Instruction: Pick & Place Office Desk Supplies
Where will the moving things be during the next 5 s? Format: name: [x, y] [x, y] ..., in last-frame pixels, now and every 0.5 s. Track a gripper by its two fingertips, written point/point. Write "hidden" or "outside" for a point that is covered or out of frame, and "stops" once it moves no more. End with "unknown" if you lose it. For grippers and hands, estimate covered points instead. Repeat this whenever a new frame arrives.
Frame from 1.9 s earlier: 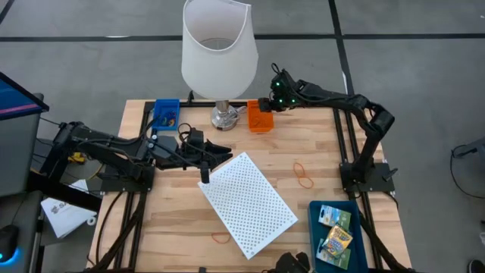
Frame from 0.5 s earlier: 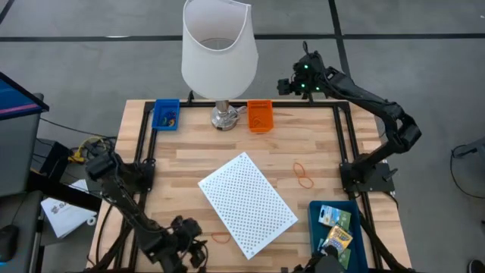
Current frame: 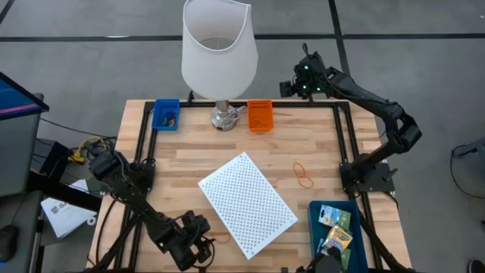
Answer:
orange rubber band: [221, 237] [221, 237] [212, 237] [216, 212] [224, 186] [251, 151] [261, 134] [260, 132] [261, 133] [261, 137] [260, 140]
robot's left gripper: [209, 229]/[214, 240] [212, 228]/[216, 237] [213, 231]/[213, 232] [200, 231]/[200, 231] [226, 184]/[226, 184] [258, 135]/[258, 135] [256, 123]/[256, 123] [256, 122]/[256, 122] [258, 126]/[258, 126] [258, 127]/[258, 127] [259, 131]/[259, 131]
robot's right gripper: [280, 90]/[287, 89] [280, 91]/[288, 90] [280, 91]/[288, 90] [278, 92]/[286, 91] [275, 94]/[282, 92] [274, 91]/[280, 88] [264, 113]/[267, 109] [262, 124]/[265, 118] [262, 124]/[265, 118] [259, 132]/[262, 125] [259, 130]/[262, 123]

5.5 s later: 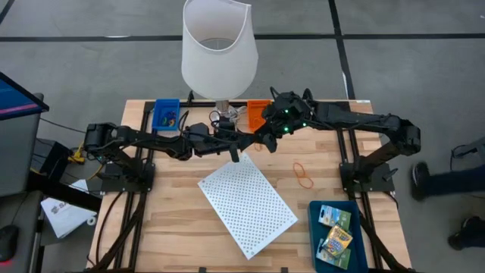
orange rubber band: [258, 144] [257, 142] [263, 135] [275, 124] [269, 118] [260, 115] [260, 120] stops
robot's left gripper: [260, 134]/[260, 134] [259, 132]/[259, 132] [260, 137]/[260, 137] [260, 145]/[261, 149] [232, 140]/[231, 146] [224, 142]/[222, 149] [223, 143]/[222, 149] [222, 157]/[221, 164] [221, 156]/[220, 163] [221, 154]/[220, 160] [221, 152]/[221, 159]
robot's right gripper: [251, 143]/[253, 136] [251, 143]/[253, 137] [254, 141]/[254, 141] [272, 126]/[272, 126] [265, 113]/[265, 113] [259, 108]/[262, 107] [262, 107]/[270, 106] [292, 129]/[300, 125] [298, 163]/[305, 161] [300, 170]/[307, 167] [302, 173]/[302, 172]

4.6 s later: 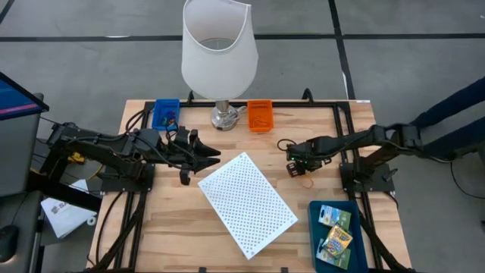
orange rubber band: [299, 170] [299, 171] hidden hidden [264, 118] [262, 118] stops
robot's left gripper: [221, 153]/[220, 160] [221, 152]/[221, 159] [221, 152]/[221, 158] [221, 145]/[220, 151] [220, 141]/[220, 146] [220, 141]/[220, 146] [220, 141]/[220, 147] [219, 143]/[219, 149] [219, 143]/[219, 149] [220, 140]/[219, 146] [219, 137]/[219, 143]
robot's right gripper: [300, 171]/[307, 169] [301, 172]/[301, 172] [284, 142]/[284, 142] [271, 112]/[271, 112] [264, 110]/[264, 110] [263, 106]/[268, 106] [265, 100]/[272, 99] [258, 111]/[264, 111] [285, 139]/[292, 134] [308, 174]/[316, 170] [303, 183]/[311, 178]

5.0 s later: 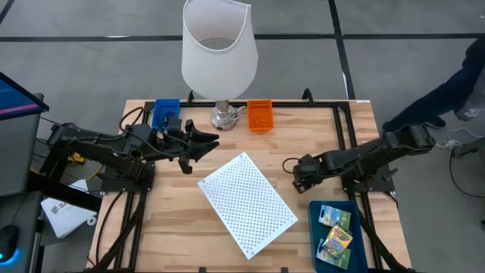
orange rubber band: [301, 184] [301, 184] [301, 184] hidden [268, 118] [261, 116] [260, 119] stops
robot's left gripper: [219, 137]/[219, 143] [219, 137]/[219, 143] [219, 137]/[219, 143] [219, 137]/[219, 143] [219, 137]/[219, 143] [219, 136]/[219, 142] [219, 136]/[219, 142] [219, 136]/[219, 142] [219, 138]/[219, 144] [220, 145]/[221, 151] [221, 146]/[221, 153]
robot's right gripper: [303, 183]/[311, 178] [303, 185]/[310, 180] [305, 184]/[305, 183] [287, 166]/[287, 166] [267, 117]/[267, 117] [259, 107]/[259, 107] [262, 108]/[262, 108] [260, 108]/[265, 108] [261, 113]/[269, 111] [294, 163]/[301, 160] [325, 200]/[333, 198]

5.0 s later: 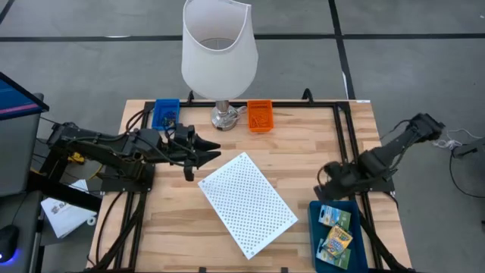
teal plastic bin: [337, 237] [337, 237] [337, 237] [337, 236] [337, 231] [337, 226] [332, 223] [326, 219] [321, 214] [308, 204] [294, 204]
yellow crayon box: [337, 240] [337, 240] [337, 240] [338, 240] [343, 235] [347, 231] hidden hidden hidden hidden [312, 199]
green and blue supply pack: [334, 217] hidden [334, 217] [334, 216] [336, 212] [336, 208] [329, 206] [323, 203] [315, 199] [300, 191] [287, 194]
green and blue supply pack: [333, 254] [333, 254] [333, 254] [334, 253] [340, 249] [345, 245] [342, 242] [340, 239] [336, 233] [325, 218] hidden
robot's left gripper: [221, 146]/[221, 153] [221, 146]/[221, 152] [221, 151]/[221, 157] [220, 151]/[219, 158] [220, 150]/[218, 157] [220, 149]/[218, 156] [220, 150]/[218, 157] [220, 152]/[219, 158] [220, 151]/[219, 159] [207, 141]/[205, 148] [202, 133]/[200, 141]
robot's right gripper: [323, 198]/[331, 195] [312, 237]/[322, 236] [306, 242]/[316, 240] [307, 241]/[316, 239] [314, 237]/[314, 237] [315, 232]/[315, 232] [312, 233]/[312, 233] [307, 235]/[307, 235] [298, 226]/[298, 226] [292, 222]/[292, 222] [286, 228]/[286, 228]

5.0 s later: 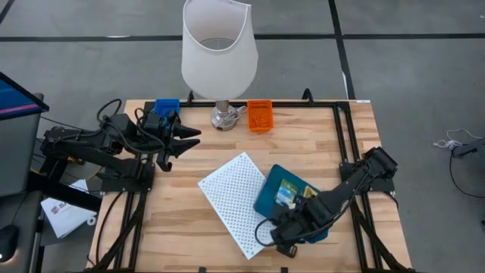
teal plastic bin: [293, 204] [284, 204] [283, 204] [280, 207] [275, 210] [272, 213] [269, 218] [266, 224] [267, 226] [265, 230] [264, 231]
yellow crayon box: [312, 199] [305, 192] [300, 187] [293, 187] [285, 187] [278, 189] [273, 193] [270, 200] [270, 202] [269, 207] [268, 208]
green and blue supply pack: [286, 194] [278, 196] [276, 197] [272, 201] [266, 205] [263, 208] [259, 214] [255, 220] [254, 223] [253, 228] [253, 229]
green and blue supply pack: hidden [307, 201] [303, 195] [297, 194] [290, 194] [285, 195] [281, 199] [278, 206] [278, 209] [277, 214] [277, 215]
robot's left gripper: [202, 133]/[201, 140] [202, 132]/[201, 140] [202, 132]/[201, 140] [202, 132]/[201, 140] [204, 133]/[203, 141] [210, 136]/[210, 143] stops
robot's right gripper: [286, 228]/[286, 228] [284, 231]/[284, 231] [291, 228]/[291, 228] [288, 233]/[288, 233] [293, 236]/[292, 236] [283, 228]/[283, 228] [291, 236]/[291, 236] [280, 244]/[280, 244] [282, 248]/[282, 248] [283, 255]/[280, 250] [283, 254]/[278, 246]

